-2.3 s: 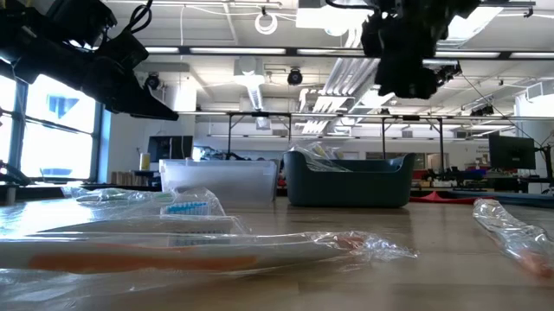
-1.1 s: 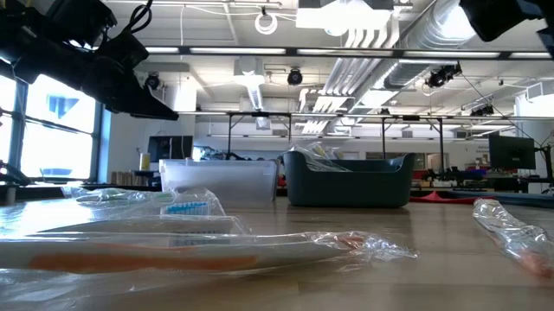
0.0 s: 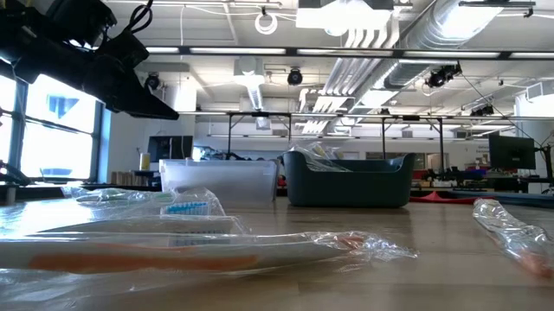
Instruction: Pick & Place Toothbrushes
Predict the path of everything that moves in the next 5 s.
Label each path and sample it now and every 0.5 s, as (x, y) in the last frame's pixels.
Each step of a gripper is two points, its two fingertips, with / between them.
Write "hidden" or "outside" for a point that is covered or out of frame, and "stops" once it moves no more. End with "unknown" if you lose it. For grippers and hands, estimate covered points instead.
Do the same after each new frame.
wrapped purple toothbrush: hidden hidden hidden hidden hidden hidden hidden (533, 94) (502, 84) (453, 86) (393, 96)
robot's left gripper: (179, 116)/(175, 113) (179, 116)/(176, 113) (179, 116)/(175, 113) (179, 116)/(175, 113) (179, 116)/(175, 113) (179, 116)/(176, 113) (179, 116)/(176, 113) (179, 116)/(176, 113) (182, 110)/(180, 104) (182, 108)/(180, 101) (187, 97)/(184, 89)
robot's right gripper: outside outside outside outside outside outside outside (486, 85)/(487, 85) (454, 59)/(454, 60) (438, 80)/(438, 81) (367, 77)/(367, 78)

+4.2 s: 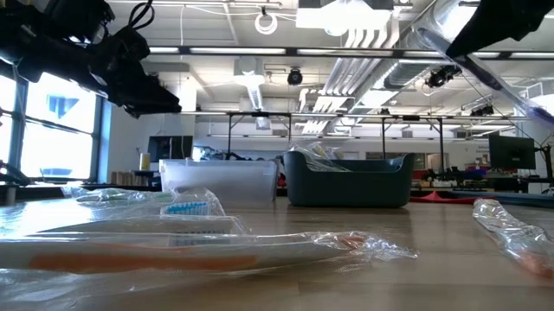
wrapped purple toothbrush: (489, 79) (429, 90) (369, 100) (346, 92) (333, 79) (327, 73) stops
robot's left gripper: (182, 108)/(180, 101) (183, 106)/(181, 99) (188, 92)/(186, 84) (189, 94)/(186, 83) (207, 90)/(204, 80) (233, 85)/(231, 75) (288, 86)/(288, 80) (319, 92)/(321, 84) (332, 90)/(335, 82) (331, 93)/(334, 85) (332, 92)/(333, 90)
robot's right gripper: (447, 56)/(447, 56) (417, 93)/(417, 94) (347, 69)/(347, 70) (331, 75)/(330, 76) (322, 42)/(322, 43) (321, 48)/(321, 49) (321, 46)/(321, 47) (322, 42)/(322, 43) (322, 45)/(322, 46) stops

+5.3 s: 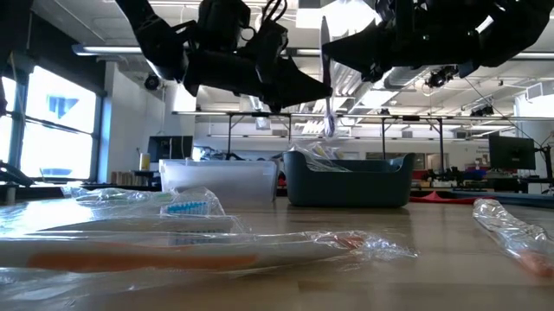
wrapped purple toothbrush: (327, 79) (327, 86) (319, 90) (274, 93) (225, 128) (222, 135) (218, 145) (219, 145) (222, 175) stops
robot's left gripper: (331, 94)/(332, 93) (331, 96)/(331, 95) (322, 104)/(322, 103) (272, 107)/(273, 107) (220, 135)/(220, 135) (211, 147)/(212, 147) (205, 160)/(205, 160) (208, 159)/(208, 159) (207, 157)/(209, 160) (222, 148)/(226, 149) (227, 142)/(230, 143)
robot's right gripper: (322, 49)/(322, 50) (322, 52)/(321, 57) (323, 57)/(322, 67) stops

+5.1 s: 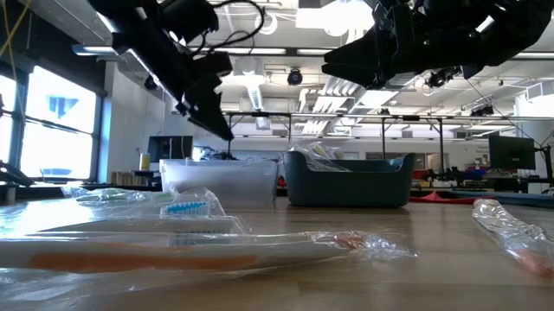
wrapped green toothbrush: (121, 200) (121, 200) (121, 200) (121, 200) (121, 200) (121, 200) (120, 199) (124, 180) (127, 159) (135, 140) (177, 128)
robot's left gripper: (229, 139)/(232, 139) (251, 103)/(254, 103) (223, 107)/(225, 105) (166, 143)/(165, 144) (164, 159)/(160, 160) (163, 186)/(158, 188) (159, 206)/(152, 210) (154, 210)/(153, 210) (162, 194)/(162, 194) (177, 145)/(177, 145) (221, 127)/(221, 127)

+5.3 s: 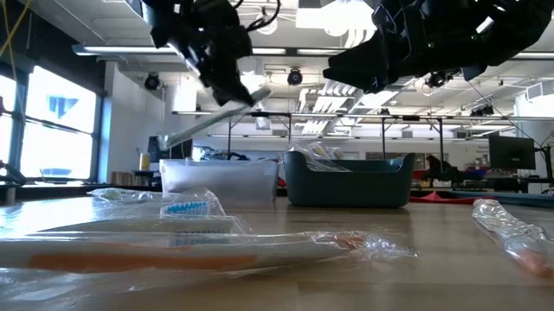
wrapped green toothbrush: (215, 119) (266, 76) (289, 59) (313, 41) (328, 40) (330, 40) (330, 39) (330, 41) (331, 41) (334, 46) (335, 47)
robot's left gripper: (251, 105)/(251, 105) (292, 48)/(292, 48) (316, 11)/(316, 11) outside (342, 1)/(342, 0) outside outside (342, 2)/(342, 2) outside (347, 6)/(347, 6) (347, 7)/(347, 7)
robot's right gripper: (328, 63)/(323, 74) (326, 67)/(324, 76) (323, 50)/(322, 61) (322, 49)/(321, 59) stops

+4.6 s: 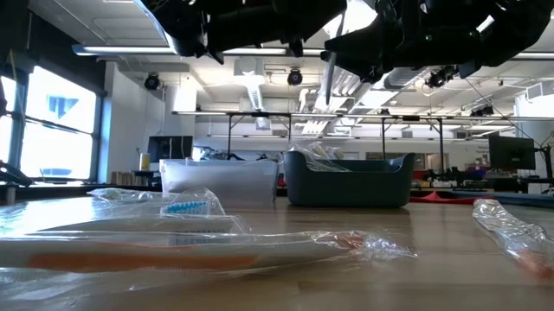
wrapped green toothbrush: (335, 47) (335, 47) (335, 47) (334, 50) (334, 51) (334, 52) (335, 57) (338, 68) (342, 81) (346, 96) (345, 117)
robot's left gripper: (346, 5)/(346, 5) (347, 7)/(347, 7) (347, 7)/(347, 7) (347, 10)/(347, 10) (347, 15)/(347, 13) (346, 24)/(348, 14) (346, 36)/(348, 26) (334, 44)/(335, 36) (293, 57)/(294, 50) (255, 59)/(255, 52) (235, 67)/(235, 59)
robot's right gripper: (324, 46)/(321, 56) (324, 47)/(321, 56) (324, 48)/(321, 55) (322, 55)/(321, 56) (322, 55)/(321, 57) (322, 56)/(322, 57) (322, 58)/(322, 59) (323, 73)/(323, 74) (333, 94)/(334, 94) (339, 98)/(340, 98) (330, 97)/(332, 98)

